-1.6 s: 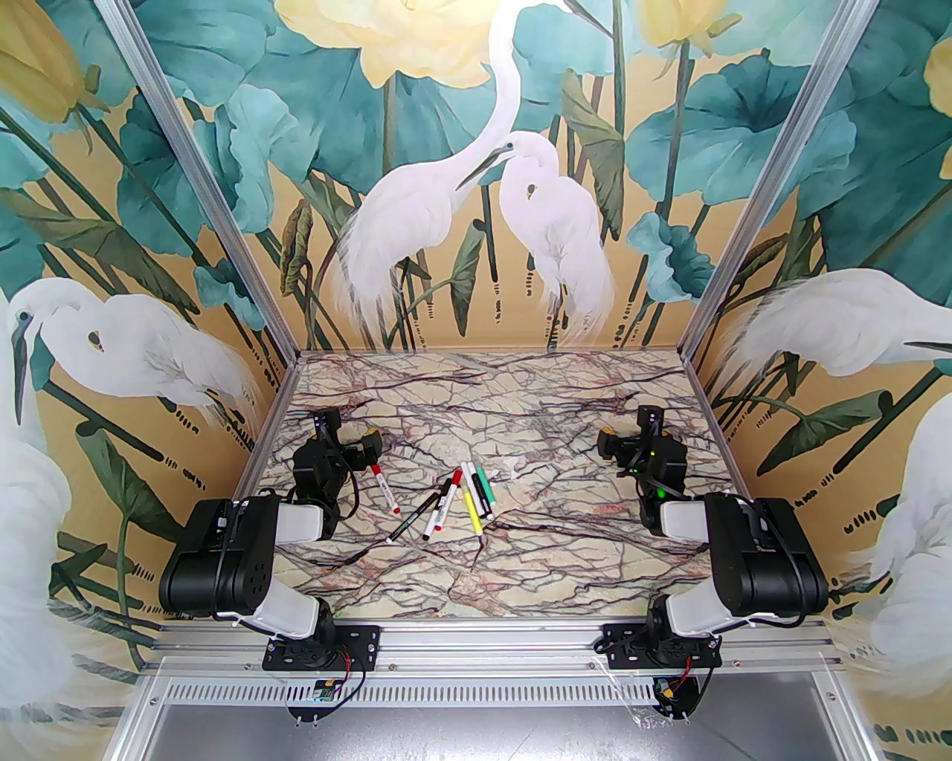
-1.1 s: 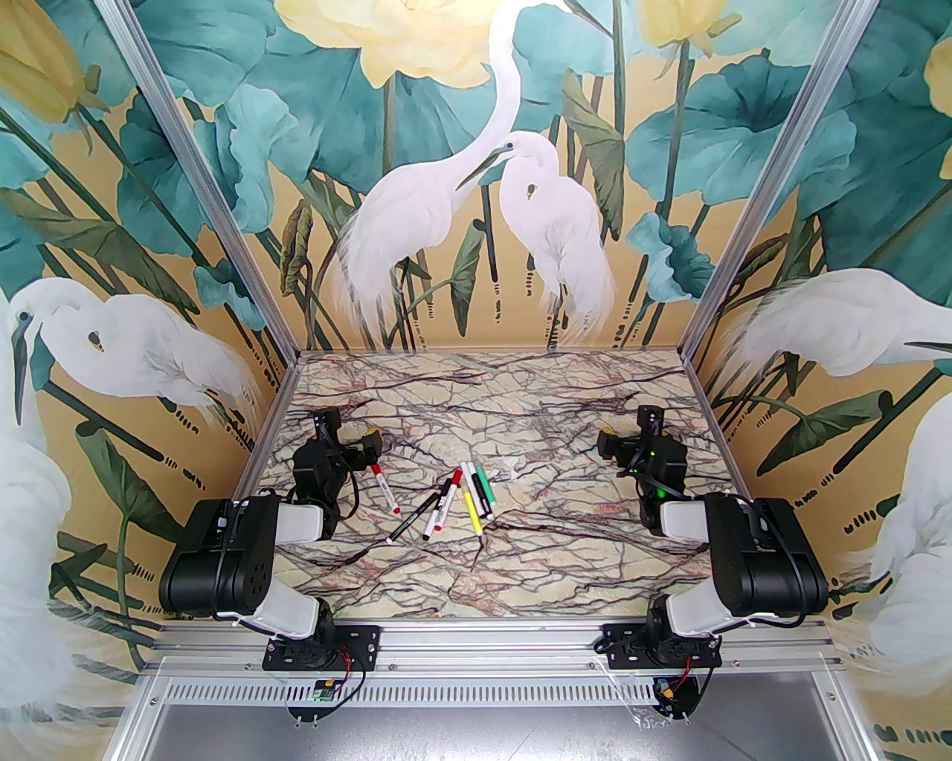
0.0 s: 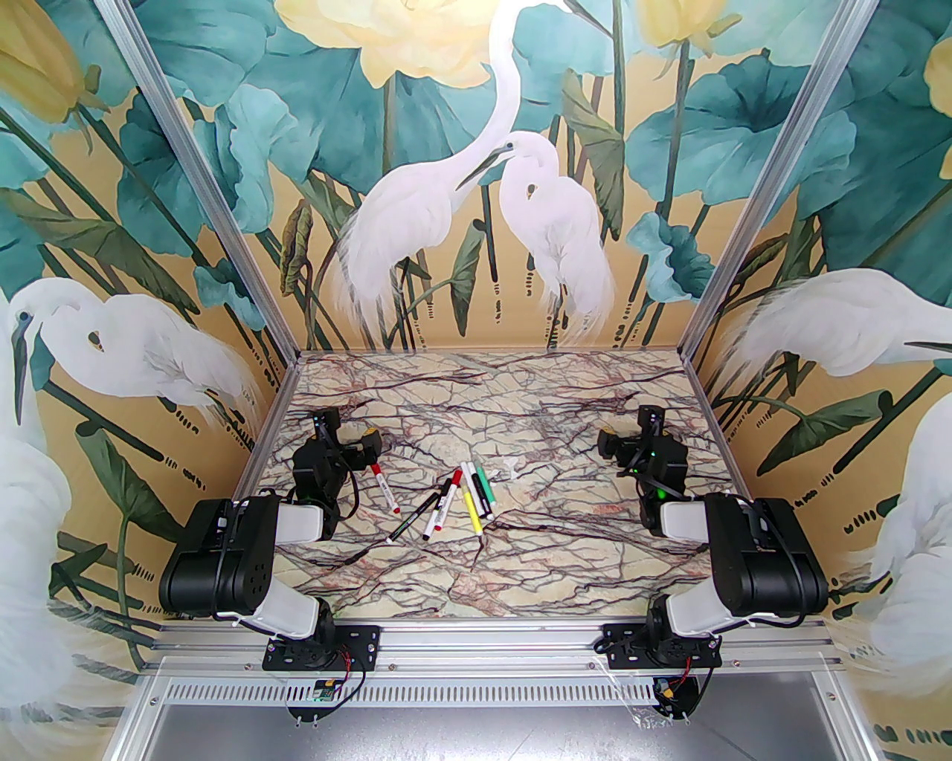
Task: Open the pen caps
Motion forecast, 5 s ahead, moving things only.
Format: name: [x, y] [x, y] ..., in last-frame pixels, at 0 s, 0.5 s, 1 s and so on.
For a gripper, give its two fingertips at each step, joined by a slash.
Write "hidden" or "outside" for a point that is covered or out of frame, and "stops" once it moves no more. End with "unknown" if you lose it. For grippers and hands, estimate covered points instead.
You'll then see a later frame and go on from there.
left gripper: [375, 430]/[370, 430] [366, 421]/[362, 421] [361, 417]/[356, 417] [361, 419]/[354, 421] [378, 444]/[358, 458] [389, 472]/[357, 502] [392, 475]/[363, 504] [393, 477]/[368, 501] [394, 480]/[372, 499] [395, 484]/[376, 497] [392, 485]/[381, 489]
right gripper: [604, 428]/[608, 428] [612, 423]/[617, 423] [619, 423]/[622, 427] [623, 430]/[622, 441] [604, 442]/[606, 456] [561, 466]/[562, 479] [536, 483]/[539, 494] stops

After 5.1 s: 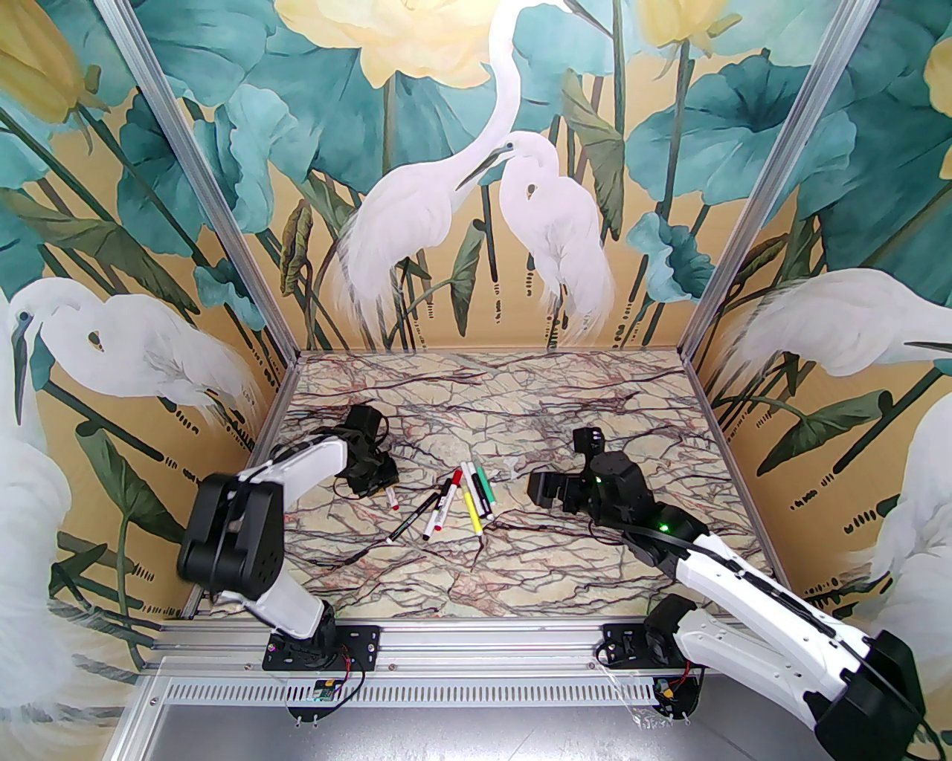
white marker with red end: [387, 485] [433, 483] [479, 481] [497, 487] stops
left gripper: [391, 485]/[382, 487] [436, 485]/[431, 488] [482, 485]/[480, 489] [502, 489]/[499, 494] [504, 490]/[501, 495] [505, 489]/[502, 494] [505, 487]/[502, 492] [505, 485]/[502, 490] [503, 481]/[502, 486] [505, 475]/[504, 481] [511, 479]/[509, 485]
right gripper: [530, 482]/[533, 493] [518, 461]/[520, 474] [507, 440]/[508, 454] [499, 439]/[501, 453] [498, 440]/[500, 453] stops

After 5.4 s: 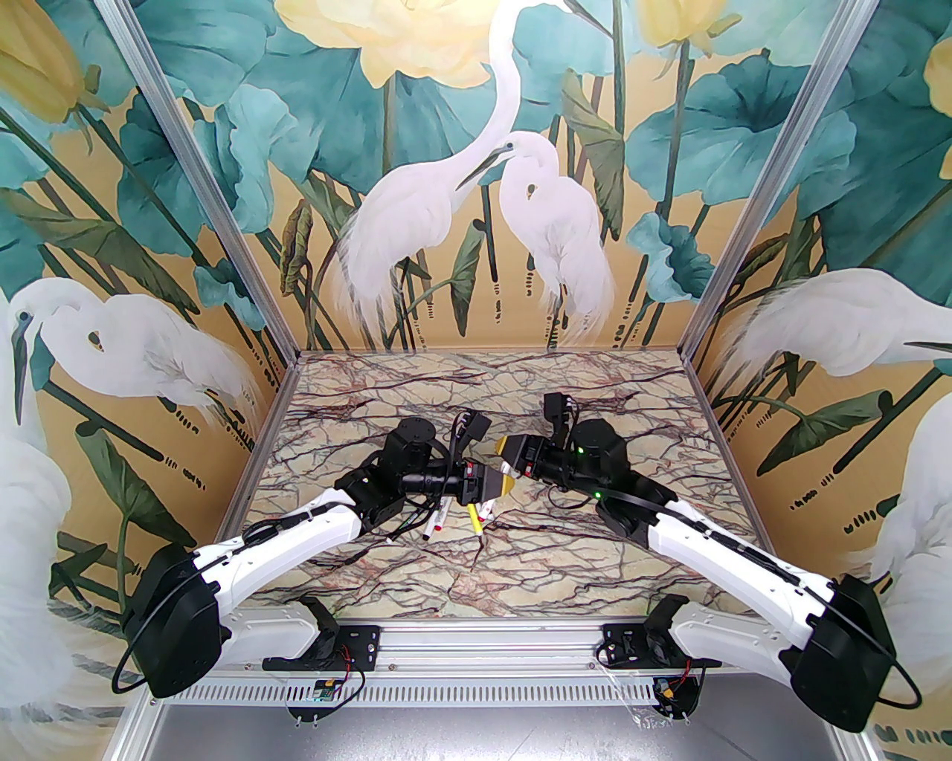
white marker with red end: [498, 483] [501, 480] [498, 473] [495, 479] [493, 489] [475, 486] [443, 459] [418, 448] [417, 457] stops
left gripper: [513, 480]/[512, 486] [516, 476]/[515, 482] [512, 469]/[511, 475] [511, 476]/[509, 482] [509, 485]/[508, 491] [493, 481]/[491, 487] [458, 456]/[457, 462] [434, 444]/[432, 450] [432, 452]/[430, 458] stops
right gripper: [495, 443]/[495, 449] [497, 438]/[497, 444] [494, 430]/[494, 436] [501, 410]/[501, 415] [511, 387]/[511, 391] [521, 393]/[522, 397] [538, 427]/[541, 431] [544, 435]/[550, 436] [546, 439]/[556, 439] [548, 444]/[558, 444] [549, 448]/[559, 448]

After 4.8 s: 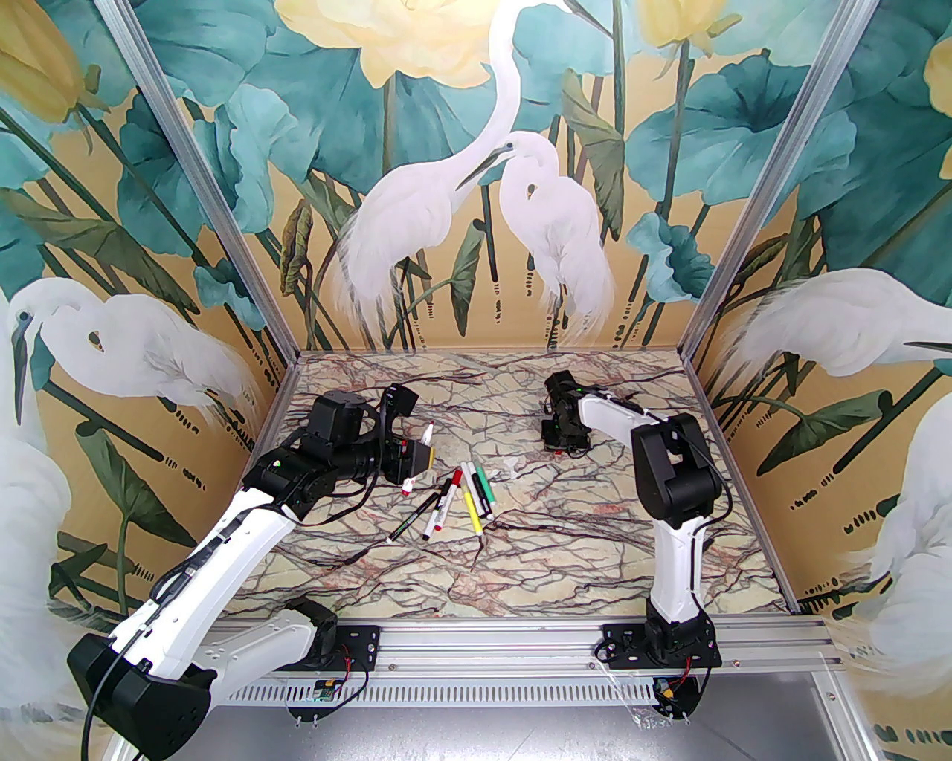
white marker with red end: [418, 461] [418, 461] [418, 461] [418, 461] [418, 461] [418, 461] [413, 466] [406, 474] stops
red marker cap: [555, 450] [555, 452] [556, 457] [559, 478] [559, 489] [558, 500] [556, 502] [555, 501] hidden hidden hidden
left gripper: [434, 456]/[433, 462] [436, 458]/[434, 464] [436, 458]/[434, 464] [436, 458]/[434, 464] [436, 458]/[434, 464] [436, 458]/[434, 464] [427, 462]/[423, 467] [415, 468]/[408, 473] [403, 476]/[395, 476] stops
right gripper: [549, 447]/[559, 447] [549, 449]/[559, 449] [550, 454]/[560, 454] [553, 475]/[564, 475] [551, 486]/[564, 486] [549, 497]/[564, 497] [541, 495]/[551, 500] [531, 490]/[537, 502] stops

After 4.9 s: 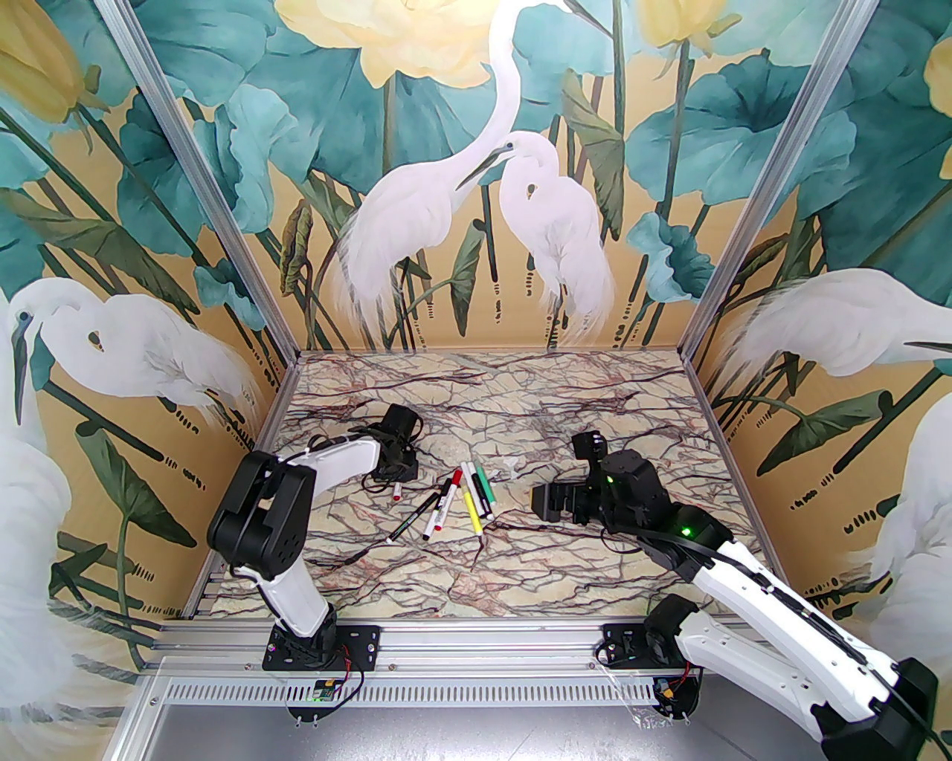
left gripper: [406, 473]/[397, 473] [405, 472]/[396, 472] [408, 472]/[391, 471] [411, 473]/[387, 471] [414, 465]/[392, 464] [423, 474]/[402, 474] [430, 498]/[408, 495] [432, 508]/[408, 504] [429, 511]/[407, 507] [424, 514]/[409, 511] [419, 516]/[411, 514]

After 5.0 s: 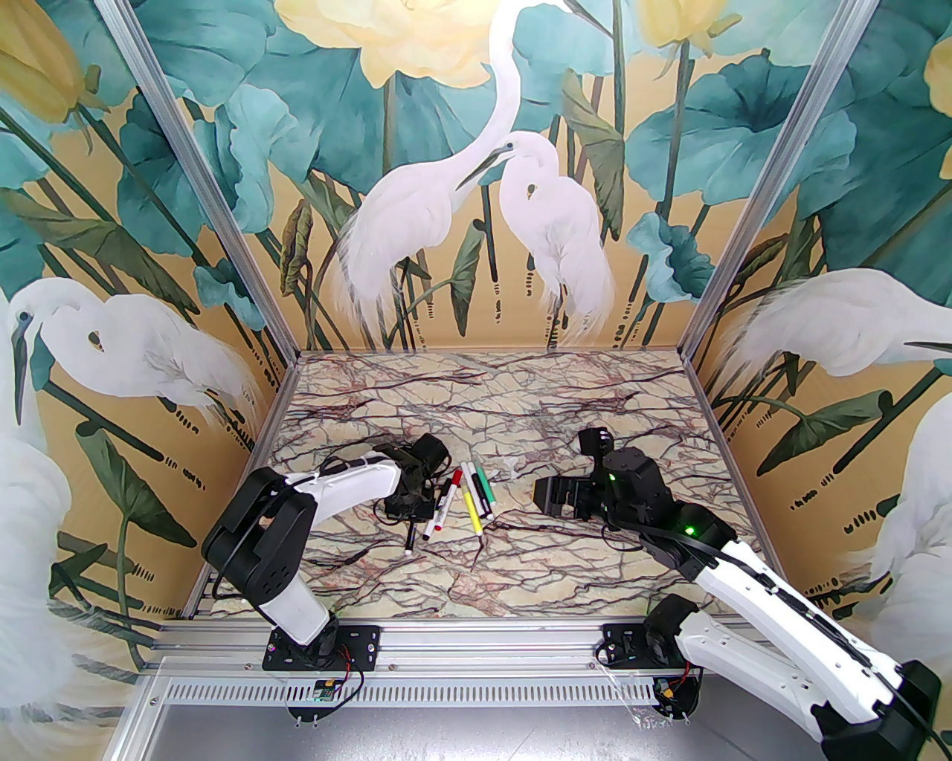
black pen: [414, 522] [451, 502] [484, 488] [499, 495] [509, 499] stops
left gripper: [419, 516]/[411, 514] [457, 495]/[451, 497] [490, 480]/[487, 485] [506, 487]/[503, 492] [516, 490]/[513, 496] [516, 490]/[513, 496] [516, 490]/[513, 496] [514, 492]/[512, 498] [519, 494]/[517, 500] [526, 496]/[524, 502] [531, 498]/[530, 504]
right gripper: [534, 490]/[538, 501] [527, 467]/[530, 479] [521, 449]/[522, 462] [513, 450]/[515, 463] [509, 450]/[510, 464] [508, 451]/[509, 463] [506, 453]/[506, 462] [506, 454]/[506, 460] [504, 451]/[504, 457] [507, 450]/[507, 456] [512, 452]/[512, 458]

